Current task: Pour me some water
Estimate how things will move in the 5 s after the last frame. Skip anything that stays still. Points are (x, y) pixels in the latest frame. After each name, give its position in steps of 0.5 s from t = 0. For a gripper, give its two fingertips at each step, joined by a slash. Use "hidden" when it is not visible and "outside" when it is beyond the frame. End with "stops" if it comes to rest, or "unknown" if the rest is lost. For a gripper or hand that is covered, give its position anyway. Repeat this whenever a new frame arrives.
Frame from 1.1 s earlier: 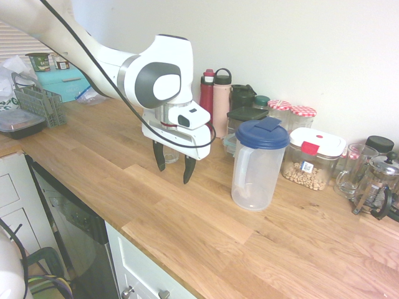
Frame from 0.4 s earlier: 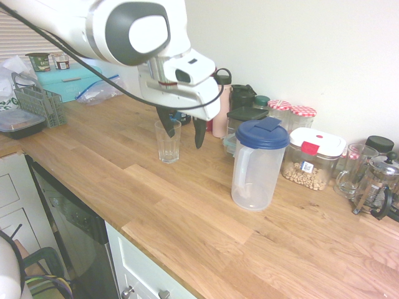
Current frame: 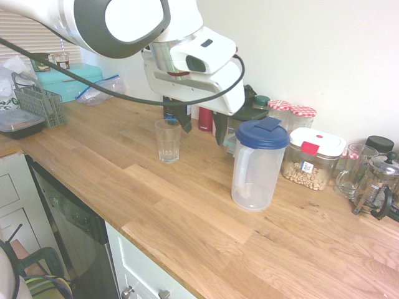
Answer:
clear plastic pitcher with blue lid: (258, 164) (258, 164) (258, 164) (259, 164) (260, 163) (261, 163) (235, 142) (203, 118) (195, 118) (202, 121) (204, 118)
gripper: (223, 141)/(194, 130) (248, 156)/(217, 142) (262, 155)/(232, 143) (256, 162)/(235, 152) (249, 162)/(241, 158) (248, 161)/(246, 159) (220, 124)/(217, 124) (203, 104)/(201, 104) (198, 96)/(196, 97) (203, 95)/(202, 96) (201, 90)/(200, 91)

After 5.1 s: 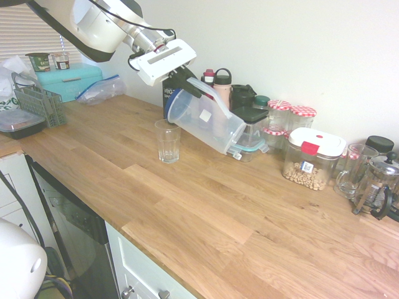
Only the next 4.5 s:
clear plastic pitcher with blue lid: (204, 118) (202, 119) (210, 129) (220, 140) (240, 148) (272, 157) (289, 160) (282, 164) (284, 166) (286, 168)
gripper: (200, 90)/(199, 90) (196, 85)/(195, 86) (213, 109)/(211, 109) (224, 128)/(221, 128) (230, 133)/(228, 133) (254, 157)/(252, 156) (272, 166)/(270, 165) (260, 165)/(258, 163) (259, 163)/(258, 162) (265, 165)/(256, 160)

